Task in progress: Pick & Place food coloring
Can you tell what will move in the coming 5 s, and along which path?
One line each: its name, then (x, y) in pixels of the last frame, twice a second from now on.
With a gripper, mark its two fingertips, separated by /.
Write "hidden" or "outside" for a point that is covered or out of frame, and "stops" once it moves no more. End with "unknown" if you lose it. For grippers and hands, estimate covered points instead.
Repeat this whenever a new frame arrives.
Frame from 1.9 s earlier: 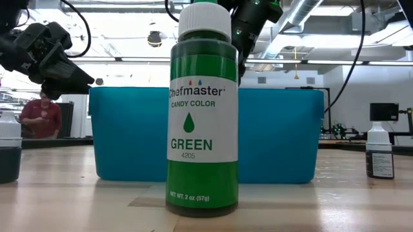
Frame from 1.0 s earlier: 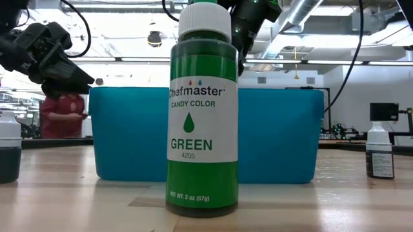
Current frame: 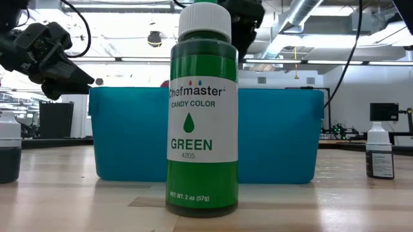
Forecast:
robot's right gripper: (227, 74)/(225, 78) (225, 73)/(223, 77) (215, 78)/(214, 80) (211, 78)/(210, 81) (206, 85)/(205, 88) (206, 104)/(204, 106) (206, 105)/(205, 107) (203, 106)/(203, 108) (207, 116)/(206, 117) stops

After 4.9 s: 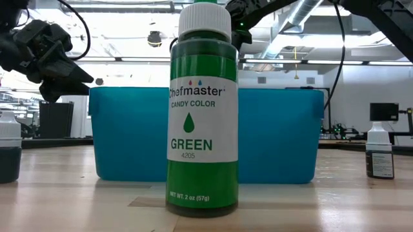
pink food coloring bottle: hidden hidden (239, 24) hidden hidden hidden (238, 32) (239, 55) hidden hidden hidden
robot's right gripper: (204, 115)/(204, 116) (219, 81)/(219, 83) (244, 8)/(243, 13) outside outside outside outside/(243, 4) (243, 42)/(240, 47) (239, 75)/(236, 79) (238, 100)/(235, 102) (239, 103)/(236, 105)

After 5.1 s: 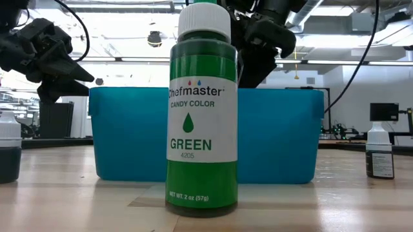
robot's left gripper: (94, 93)/(93, 81) (94, 93)/(93, 81) (94, 93)/(93, 81) (94, 93)/(93, 81) (94, 93)/(93, 81) (96, 89)/(95, 76) (100, 78)/(99, 64) (107, 41)/(102, 21) (114, 4)/outside (113, 58)/(116, 46) (109, 105)/(117, 98)
robot's right gripper: (237, 102)/(233, 104) (235, 102)/(231, 104) (236, 83)/(232, 87) (274, 55)/(268, 60) (296, 19)/(293, 25) (324, 9)/(321, 17) (335, 10)/(332, 20) (335, 8)/(330, 21) stops

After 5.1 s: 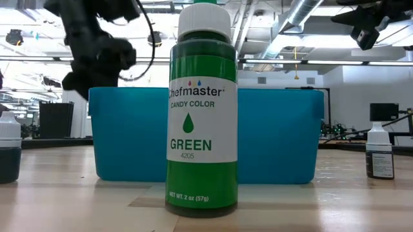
small dark bottle with white cap: hidden hidden hidden hidden hidden hidden hidden (118, 14) (134, 31) hidden hidden
robot's left gripper: (106, 114)/(115, 108) (101, 141)/(112, 138) (103, 143)/(115, 139) (97, 144)/(108, 141) (100, 144)/(108, 142) (103, 143)/(106, 142) (113, 108)/(116, 105) (124, 21)/(127, 13) (140, 33)/(143, 25) (176, 91)/(181, 85) (177, 105)/(182, 102)
robot's right gripper: (336, 6)/(331, 19) (336, 6)/(331, 20) (336, 6)/(331, 20) (336, 6)/(331, 20) (336, 6)/(331, 20) (336, 6)/(331, 20) (336, 6)/(331, 20) (336, 6)/(331, 20) (338, 13)/(333, 26) (345, 8)/(338, 20) outside/(356, 7)

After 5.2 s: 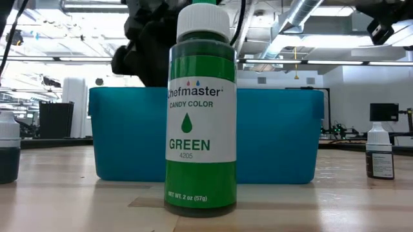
blue plastic bin: (206, 135) (206, 135) (204, 135) (201, 135) (197, 135) stops
robot's left gripper: (168, 104)/(173, 101) (149, 107)/(154, 104) (135, 130)/(140, 127) (136, 131)/(145, 127) (129, 131)/(141, 124) (151, 91)/(165, 80) (68, 22)/(73, 9) outside outside outside outside
robot's right gripper: outside/(357, 7) (362, 10)/(353, 23) stops

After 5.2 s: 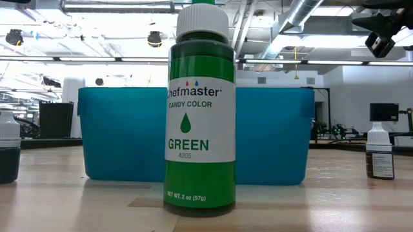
small dark bottle with white cap: (6, 148) (6, 148) (6, 148) (6, 148) (6, 148) (6, 148) (6, 148) (10, 116) (15, 62) (19, 29) hidden
robot's left gripper: outside outside (12, 95)/outside (19, 119)/outside (32, 131)/(4, 138) (36, 132)/(10, 138) (29, 147)/(2, 161) (23, 150)/(9, 157) (23, 127)/(17, 129) outside (172, 4)/outside

